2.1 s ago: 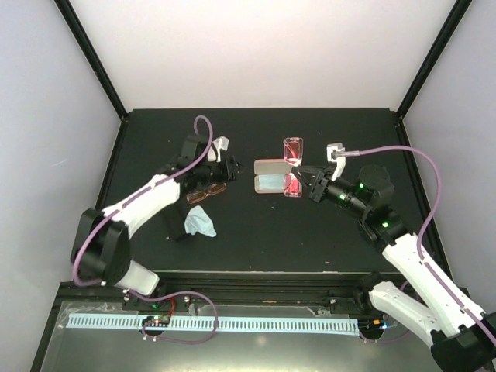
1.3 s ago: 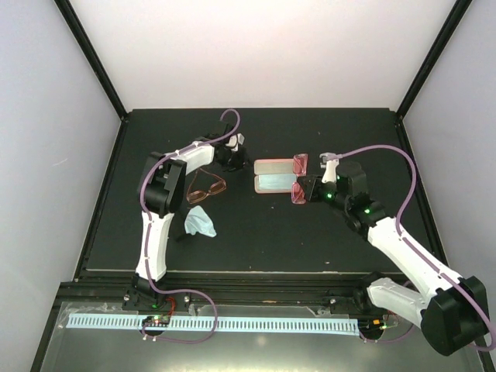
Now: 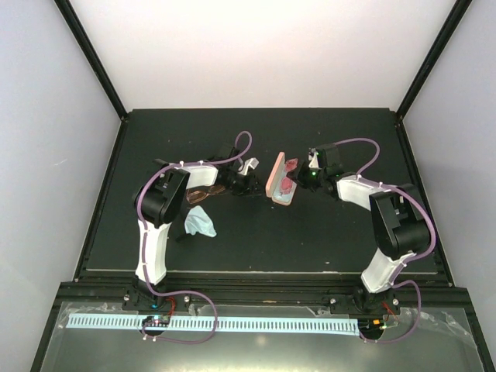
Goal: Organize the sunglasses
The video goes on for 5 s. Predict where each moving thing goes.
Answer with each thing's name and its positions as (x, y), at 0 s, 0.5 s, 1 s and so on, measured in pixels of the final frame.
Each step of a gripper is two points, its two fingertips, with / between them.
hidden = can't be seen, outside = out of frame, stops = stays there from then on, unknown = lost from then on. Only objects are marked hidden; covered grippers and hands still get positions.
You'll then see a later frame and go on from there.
pink glasses case: (283, 179) (283, 179) (283, 179) (283, 179) (283, 179) (283, 180) (284, 181) (285, 183) (286, 183) (288, 184) (292, 183)
robot's left gripper: (261, 194)/(266, 192) (261, 194)/(266, 192) (261, 194)/(266, 193) (260, 194)/(265, 192) (256, 179)/(264, 176) (269, 173)/(274, 169) (275, 178)/(279, 175) (282, 188)/(287, 184) (257, 162)/(267, 160) (201, 182)/(219, 178) (165, 196)/(187, 187)
robot's right gripper: (288, 175)/(289, 175) (285, 176)/(286, 177) (284, 180)/(289, 184) (288, 181)/(293, 186) (303, 175)/(309, 179) (298, 187)/(303, 190) (296, 189)/(300, 191) (297, 189)/(301, 191) (291, 177)/(307, 180) (273, 184)/(299, 178) (285, 194)/(311, 191)

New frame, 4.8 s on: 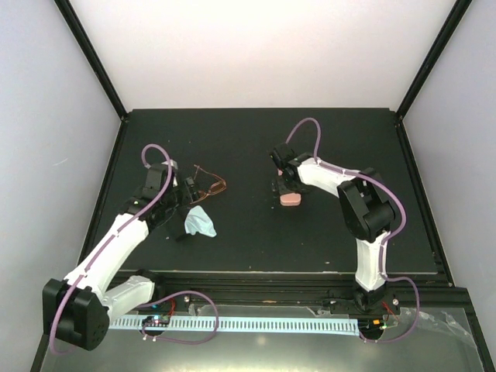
pink glasses case: (289, 184) (298, 181) (317, 178) stops
black glasses case: (174, 218) (174, 218) (174, 218) (174, 217) (181, 215) (221, 207) (251, 206) (257, 208) stops
robot's left gripper: (176, 193)/(197, 185) (154, 205)/(175, 193) (153, 221)/(173, 208) (164, 220)/(179, 210) (162, 209)/(175, 201) (219, 207)/(231, 202) (245, 204)/(258, 199) (240, 206)/(254, 200) (208, 204)/(219, 198) (200, 204)/(212, 199) (208, 211)/(221, 205)
robot's right gripper: (279, 191)/(306, 186) (289, 191)/(309, 190) (308, 186)/(331, 188) (308, 171)/(334, 175) (301, 171)/(326, 175) (293, 189)/(316, 192) (280, 209)/(301, 209) (268, 212)/(292, 206) (248, 223)/(271, 213) (249, 225)/(268, 216) (254, 222)/(267, 217)

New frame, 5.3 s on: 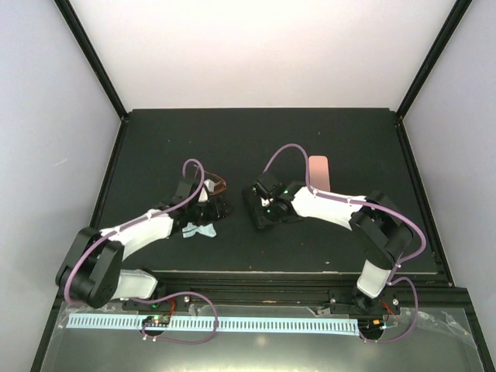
robot's left gripper: (220, 214)/(233, 209) (236, 206)/(245, 201) (241, 201)/(249, 198) (237, 199)/(245, 195) (241, 201)/(250, 197) (249, 213)/(259, 210) (248, 212)/(257, 209) (238, 212)/(251, 209) (213, 198)/(228, 195) (213, 204)/(227, 201) (218, 212)/(231, 209)
robot's right gripper: (256, 222)/(269, 218) (253, 221)/(264, 220) (253, 220)/(264, 219) (254, 220)/(265, 219) (254, 219)/(265, 219) (253, 219)/(271, 219) (264, 212)/(283, 211) (276, 208)/(294, 208) (253, 205)/(263, 202) (254, 213)/(267, 210) (264, 206)/(287, 201)

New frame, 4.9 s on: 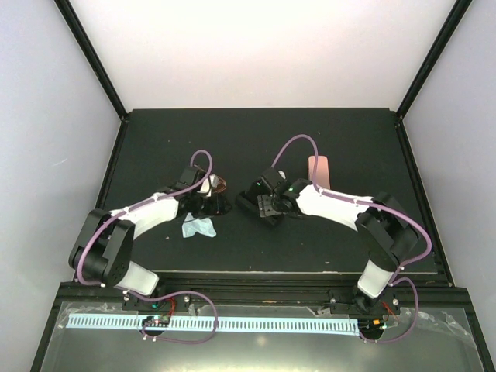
black glasses case: (260, 206) (259, 207) (259, 207) (261, 206) (264, 205) (265, 205) (265, 205) (265, 205) (265, 203) (264, 202) (263, 197)
robot's left gripper: (218, 211)/(231, 208) (224, 205)/(235, 203) (229, 200)/(240, 198) (237, 203)/(246, 201) (242, 205)/(251, 203) (232, 201)/(243, 199) (192, 216)/(206, 213) (187, 223)/(202, 219) stops
robot's right gripper: (263, 206)/(286, 202) (262, 207)/(279, 203) (247, 216)/(262, 210) (253, 229)/(268, 225) (266, 220)/(283, 216) (260, 211)/(276, 209) (251, 225)/(265, 221) (254, 219)/(270, 216) (255, 214)/(271, 212) (257, 204)/(270, 201) (255, 193)/(269, 191)

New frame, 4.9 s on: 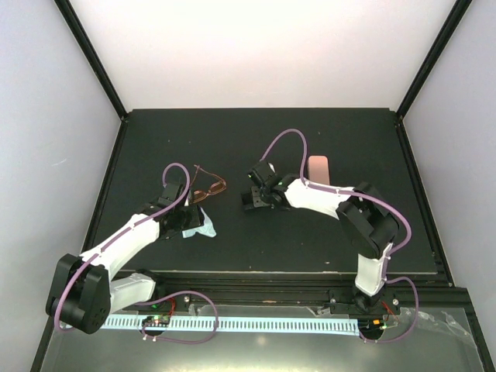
black glasses case: (263, 198) (263, 194) (263, 191) (269, 192) (272, 192) stops
light blue cleaning cloth: (198, 223) (198, 223) (198, 223) (198, 223) (198, 223) (198, 223) (202, 224) (208, 225) (226, 229) (240, 231) (254, 234)
robot's left gripper: (188, 221)/(203, 217) (188, 221)/(203, 217) (188, 221)/(203, 217) (188, 222)/(203, 218) (187, 221)/(202, 217) (181, 216)/(194, 212) (175, 216)/(187, 211) (179, 218)/(192, 213) (203, 226)/(215, 222) (216, 229)/(227, 226) (223, 230)/(233, 229)
robot's right gripper: (256, 196)/(269, 194) (249, 185)/(266, 182) (251, 190)/(272, 186) (259, 186)/(281, 184) (258, 177)/(278, 176) (227, 212)/(243, 205) (207, 228)/(218, 223) (220, 228)/(221, 228) (251, 236)/(252, 235) (248, 224)/(248, 224) (270, 230)/(270, 230)

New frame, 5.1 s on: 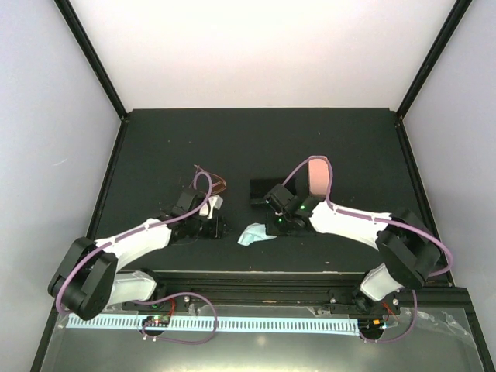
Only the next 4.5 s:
light blue cleaning cloth: (256, 234) (261, 232) (261, 229) (257, 227) stops
robot's left gripper: (225, 231)/(234, 230) (242, 237)/(251, 239) (250, 237)/(250, 237) (241, 220)/(242, 220) (237, 236)/(237, 236) (233, 220)/(242, 222) (232, 237)/(242, 237) (245, 234)/(251, 233) (242, 231)/(243, 231) (239, 215)/(240, 214)
robot's right gripper: (271, 228)/(271, 228) (279, 225)/(279, 225) (277, 225)/(277, 225) (274, 221)/(274, 221) (270, 235)/(270, 235) (270, 228)/(270, 228) (272, 228)/(272, 228) (272, 229)/(272, 229) (272, 224)/(272, 224) (268, 210)/(268, 210)

